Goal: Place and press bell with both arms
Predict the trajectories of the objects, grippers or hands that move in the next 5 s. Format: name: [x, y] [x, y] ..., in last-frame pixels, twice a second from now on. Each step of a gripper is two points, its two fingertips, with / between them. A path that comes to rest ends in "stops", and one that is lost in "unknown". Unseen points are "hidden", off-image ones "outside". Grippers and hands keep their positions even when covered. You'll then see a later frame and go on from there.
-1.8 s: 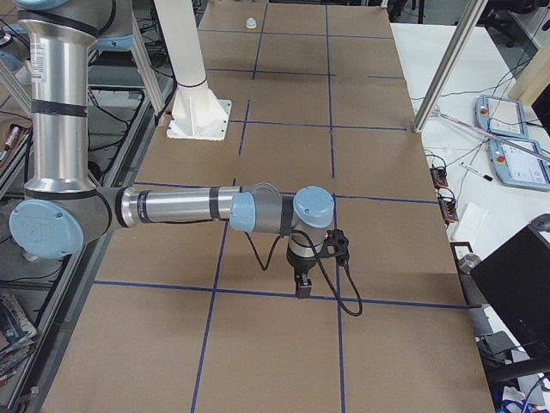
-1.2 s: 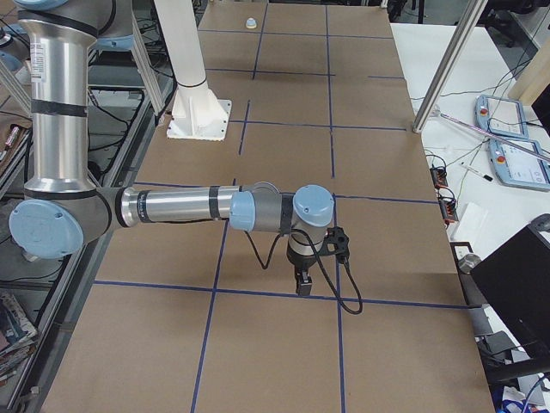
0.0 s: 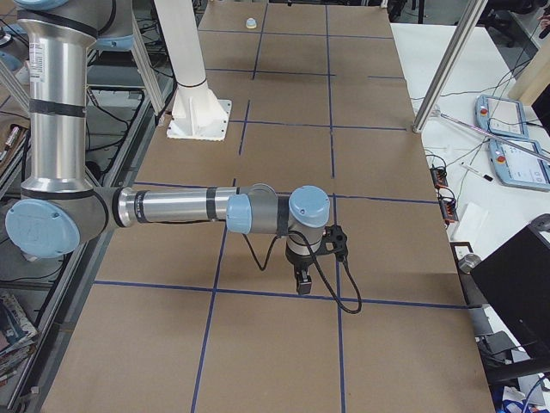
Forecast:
robot's left gripper: [291, 1]/[288, 9] [275, 6]/[272, 14] [265, 12]/[261, 20] [260, 16]/[256, 23] [257, 16]/[252, 23] [254, 18]/[249, 25] [254, 21]/[248, 27] [254, 23]/[248, 29] stops
robot's right gripper: [295, 260]/[300, 289] [294, 260]/[299, 290] [290, 263]/[295, 293] [288, 265]/[293, 295] [287, 266]/[291, 296] [284, 267]/[288, 298] stops

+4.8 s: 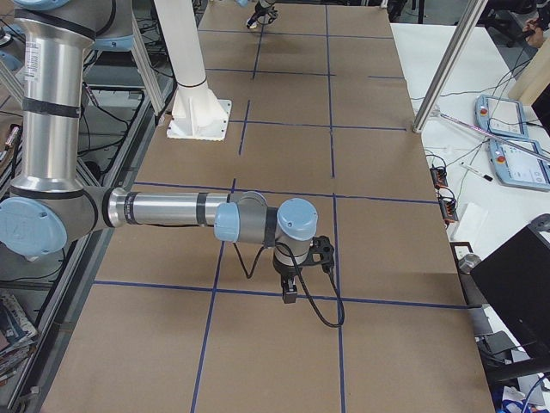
small white bell: [251, 23] [259, 22] [267, 21] [281, 36] [294, 50] [308, 65] [312, 91] [315, 110] [315, 114] [316, 119] [317, 121]
robot's left gripper: [251, 25]/[247, 29] [254, 26]/[249, 30] [267, 24]/[262, 28] [286, 31]/[283, 36] [305, 40]/[303, 46] [306, 67]/[305, 74] [312, 94]/[313, 102] [314, 113]/[315, 123] [314, 119]/[316, 128] stops

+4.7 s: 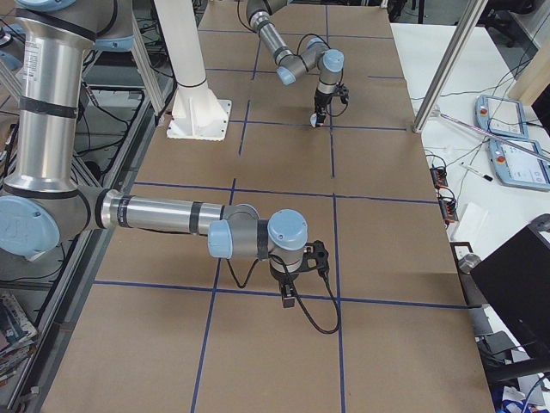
robot's left gripper: [314, 119]/[315, 128] [314, 119]/[315, 129] [315, 116]/[317, 129] [327, 105]/[329, 117] [336, 70]/[336, 80] [334, 34]/[333, 42] [327, 7]/[325, 14] outside/[317, 4] stops
robot's right gripper: [282, 271]/[286, 301] [282, 271]/[287, 300] [285, 269]/[290, 298] [295, 258]/[300, 287] [306, 236]/[310, 263] [318, 185]/[319, 209] [318, 135]/[317, 155] [305, 110]/[306, 126] [311, 109]/[312, 117] [319, 116]/[319, 116] [320, 118]/[320, 118]

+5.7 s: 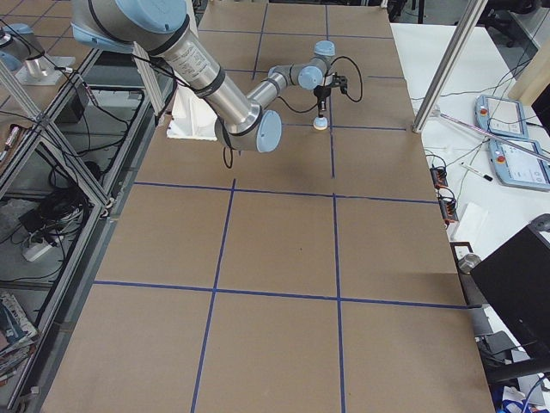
robot's left gripper: outside/[315, 5] outside/[315, 5] outside/[315, 5] outside/[314, 6] [311, 0]/[308, 7] [307, 0]/[305, 7] [306, 1]/[304, 7] outside/[306, 5] outside/[312, 6] [320, 17]/[317, 25] [315, 4]/[312, 12]
robot's right gripper: [320, 117]/[320, 117] [320, 120]/[320, 120] [322, 113]/[322, 113] [329, 106]/[329, 111] [346, 115]/[349, 129] [361, 152]/[369, 169] [359, 172]/[370, 191] [354, 208]/[366, 230] [332, 267]/[341, 296] [315, 285]/[321, 317] [316, 284]/[322, 316]

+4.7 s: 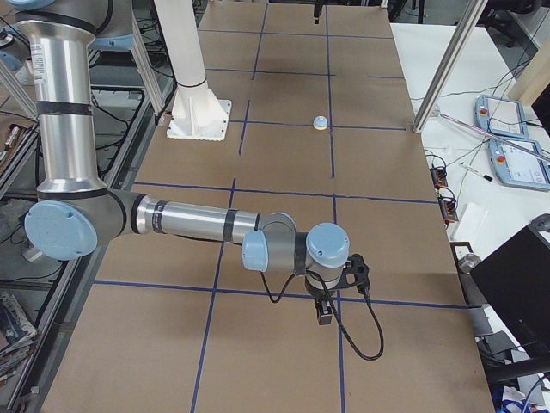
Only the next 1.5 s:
robot's left gripper: [318, 18]/[316, 26] outside/[309, 4] outside outside

